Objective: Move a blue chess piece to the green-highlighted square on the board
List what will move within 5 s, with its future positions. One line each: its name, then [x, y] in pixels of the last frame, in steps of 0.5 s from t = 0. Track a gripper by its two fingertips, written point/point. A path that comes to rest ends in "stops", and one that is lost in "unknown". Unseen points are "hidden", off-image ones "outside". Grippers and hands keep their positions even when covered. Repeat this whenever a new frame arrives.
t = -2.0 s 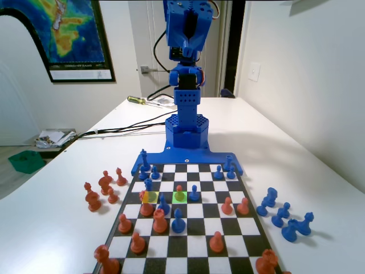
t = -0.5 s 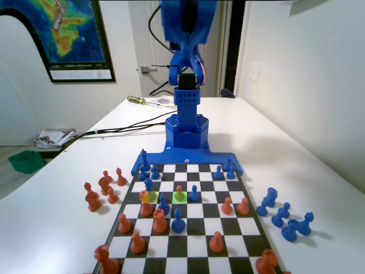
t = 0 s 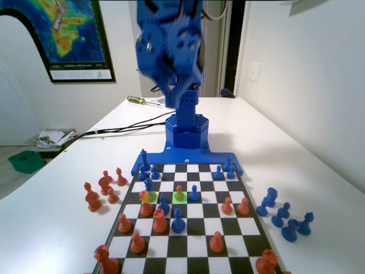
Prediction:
red pawn: [180, 194] [180, 194] [180, 194] [180, 194] [180, 194] [180, 194] [180, 194] [180, 194] [180, 194] [180, 193] [179, 185]
gripper: [168, 134]/[168, 134] [174, 163]/[174, 163] [170, 183]/[170, 183] [169, 192]/[176, 195] [176, 194]/[184, 197] [179, 196]/[187, 199] [178, 200]/[186, 203] [177, 204]/[185, 207] [178, 203]/[184, 206] [178, 202]/[179, 203] [178, 194]/[179, 195]

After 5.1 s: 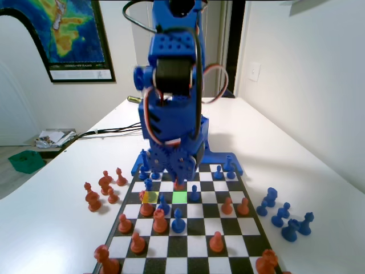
red pawn: [179, 183] [134, 175] [106, 192] [103, 208] [105, 212] stops
gripper: [176, 191]/[178, 192] [129, 180]/[130, 181] [106, 201]/[107, 201] [103, 220]/[104, 221] [109, 220]/[112, 224] [108, 201]/[113, 205] [138, 176]/[147, 178] [153, 182]/[162, 183] [149, 186]/[161, 188] [149, 194]/[160, 195] [146, 198]/[156, 199]

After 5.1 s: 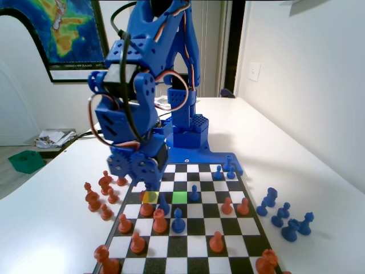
blue chess queen: [149, 190] [150, 190] [155, 187] [160, 184] [171, 183] [180, 188] stops
gripper: [146, 198]/[156, 199] [146, 198]/[154, 199] [147, 201]/[149, 201] [157, 192]/[160, 193] [169, 190]/[172, 190] [178, 196]/[180, 197] [177, 197]/[180, 197] [177, 196]/[186, 198] [172, 189]/[183, 191] [174, 130]/[178, 130] [182, 70]/[182, 70]

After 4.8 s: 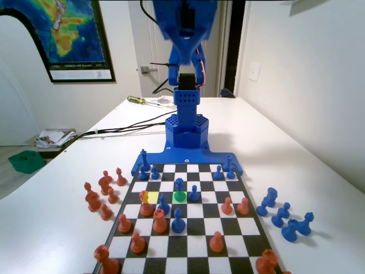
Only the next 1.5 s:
gripper: [182, 86]/[182, 86] [181, 69]/[181, 69] [181, 83]/[181, 83] [181, 73]/[181, 73]

